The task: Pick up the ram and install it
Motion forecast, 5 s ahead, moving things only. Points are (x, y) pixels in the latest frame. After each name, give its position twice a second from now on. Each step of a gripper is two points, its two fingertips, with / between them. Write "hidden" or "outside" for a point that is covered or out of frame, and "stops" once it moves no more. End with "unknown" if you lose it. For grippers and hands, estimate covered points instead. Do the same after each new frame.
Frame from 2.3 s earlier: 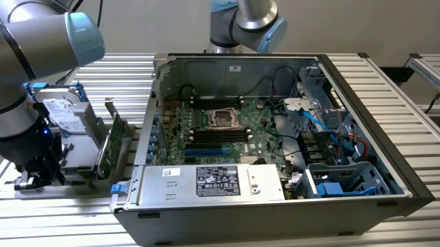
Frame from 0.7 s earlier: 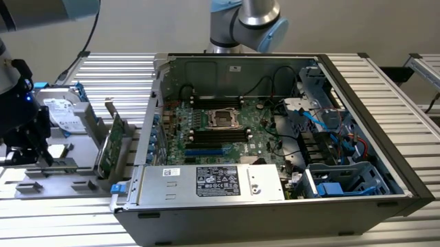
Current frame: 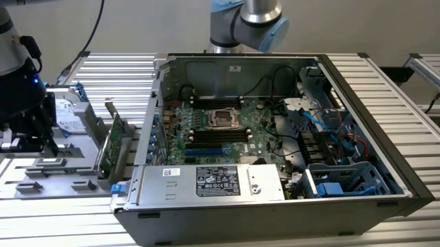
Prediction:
green RAM stick: (37, 153) (41, 145) (46, 138) (50, 132) (54, 127) (58, 124) (63, 122) (68, 120) (74, 118) (85, 117) (97, 116)
gripper: (51, 154)/(50, 156) (55, 146)/(54, 147) (56, 137)/(55, 139) (60, 131)/(59, 133) (64, 127)/(63, 128) (69, 124)/(68, 125) (74, 121)/(73, 122) (78, 119)/(77, 121) (84, 118)/(83, 120) (93, 117)/(92, 119) (104, 116)/(104, 118)

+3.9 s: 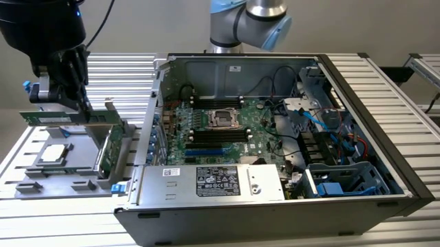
green RAM stick: (71, 118) (83, 117) (94, 116) (106, 116) (117, 115) (131, 113) (146, 111) (159, 108) (169, 105) (178, 101) (187, 97)
gripper: (83, 118)/(82, 120) (90, 118)/(90, 119) (102, 117)/(102, 118) (115, 115)/(115, 117) (129, 115)/(129, 116) (144, 114)/(144, 115) (158, 112)/(158, 113) (169, 109)/(169, 111) (179, 105)/(179, 107) (188, 102)/(188, 103) (196, 98)/(197, 99)

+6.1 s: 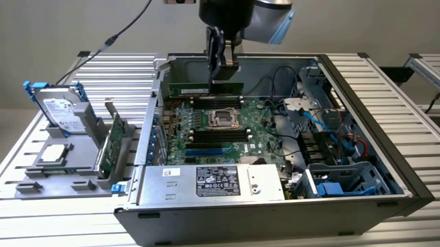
green RAM stick: (206, 90) (213, 86) (218, 84) (221, 82) (223, 81) stops
gripper: (214, 89)/(214, 91) (221, 86)/(221, 87) (227, 83)/(227, 84) (229, 81)/(229, 83) (230, 81)/(230, 83) stops

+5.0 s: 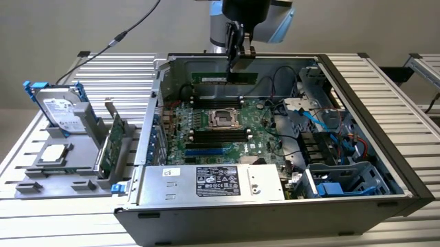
green RAM stick: (225, 79) (222, 81) (220, 84) (221, 89) (224, 93) (225, 97) (225, 100) (224, 104) (223, 107) (223, 110) (222, 113)
gripper: (231, 78)/(231, 80) (228, 81)/(228, 82) (226, 84)/(226, 85) (227, 88)/(227, 89) (231, 93)/(232, 94) (231, 97)/(232, 98) (231, 100)/(231, 101) (231, 103)/(231, 104) (230, 106)/(230, 107) (229, 109)/(230, 110) (229, 112)/(229, 113)

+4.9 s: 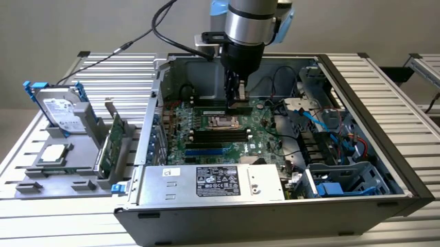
green RAM stick: (222, 113) (222, 116) (221, 119) (221, 122) (221, 125) (221, 128) (221, 129) (221, 131) stops
gripper: (229, 112)/(229, 113) (228, 115)/(228, 116) (227, 118)/(227, 119) (226, 121)/(227, 122) (226, 124)/(227, 125) (227, 127)/(227, 128) (227, 129)/(227, 130) (227, 130)/(227, 131) stops

